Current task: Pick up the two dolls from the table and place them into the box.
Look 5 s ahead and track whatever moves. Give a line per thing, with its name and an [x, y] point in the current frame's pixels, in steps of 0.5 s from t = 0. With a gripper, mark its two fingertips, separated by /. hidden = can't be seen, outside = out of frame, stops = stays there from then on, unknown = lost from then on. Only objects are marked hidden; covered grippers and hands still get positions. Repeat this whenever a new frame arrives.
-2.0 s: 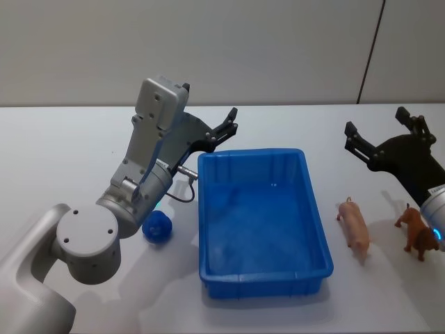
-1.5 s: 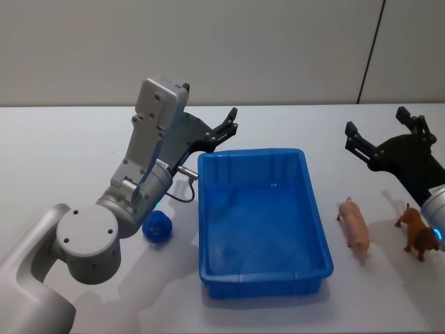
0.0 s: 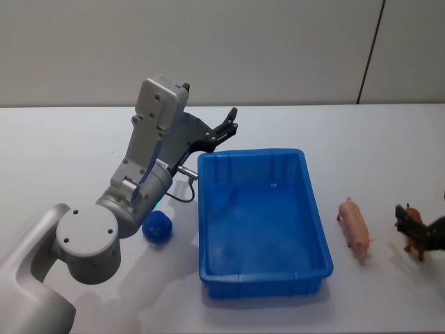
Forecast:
brown toy lion: [418, 232] [418, 232] [418, 232] [415, 225] [402, 191] [388, 157] [338, 172] [288, 188] [253, 201] [245, 206] [245, 206]
robot's right gripper: [400, 214]/outside [400, 244]/[444, 228] [403, 248]/[437, 237] [410, 244]/[430, 237] [409, 218]/[430, 209] [379, 174]/[398, 162] [325, 157]/[340, 143] [279, 163]/[293, 149] [263, 170]/[288, 142] [287, 165]/[319, 136] [325, 184]/[360, 158]

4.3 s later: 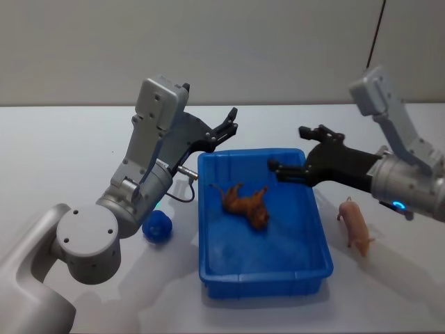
brown toy lion: [245, 206] [245, 206] [245, 206] [245, 206] [245, 206] [245, 206] [245, 206] [245, 206] [245, 206] [244, 205] [236, 203]
pink toy pig: [355, 227] [355, 227] [355, 227] [355, 227] [355, 227] [354, 220] [353, 208] [352, 196] [328, 162] [295, 161] [280, 226]
robot's right gripper: [274, 165]/[303, 135] [311, 174]/[346, 147] [337, 199]/[374, 173] [344, 218]/[380, 193] [343, 235]/[378, 211] [344, 237]/[370, 220] [352, 232]/[365, 224] [349, 209]/[363, 201] [321, 168]/[334, 157] [290, 160]/[303, 147] [273, 171]/[298, 144]

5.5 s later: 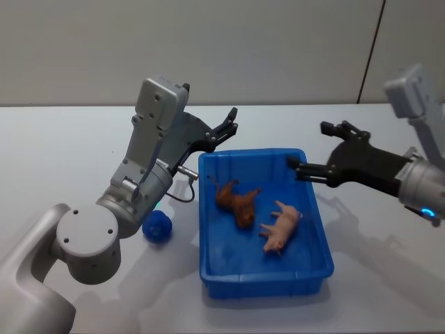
round blue toy: [157, 227] [157, 227] [157, 227] [157, 227] [157, 227] [157, 227] [157, 227] [157, 227] [159, 220] [171, 189] [183, 159]
robot's left gripper: [182, 89]/[227, 111] [180, 91]/[225, 114] [148, 117]/[194, 139] [122, 143]/[167, 164] [128, 163]/[169, 186] [133, 181]/[170, 205] [138, 194]/[173, 218] [140, 205]/[173, 230] [142, 211]/[164, 229] [144, 199]/[161, 212] [173, 147]/[188, 158]
robot's right gripper: [293, 162]/[324, 131] [319, 166]/[351, 135] [326, 167]/[358, 136] stops

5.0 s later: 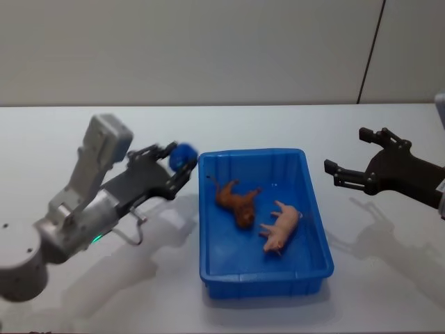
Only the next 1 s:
round blue toy: [183, 159] [233, 185] [273, 207]
robot's left gripper: [173, 147]/[188, 158] [238, 117]/[258, 134] [257, 110]/[293, 143]

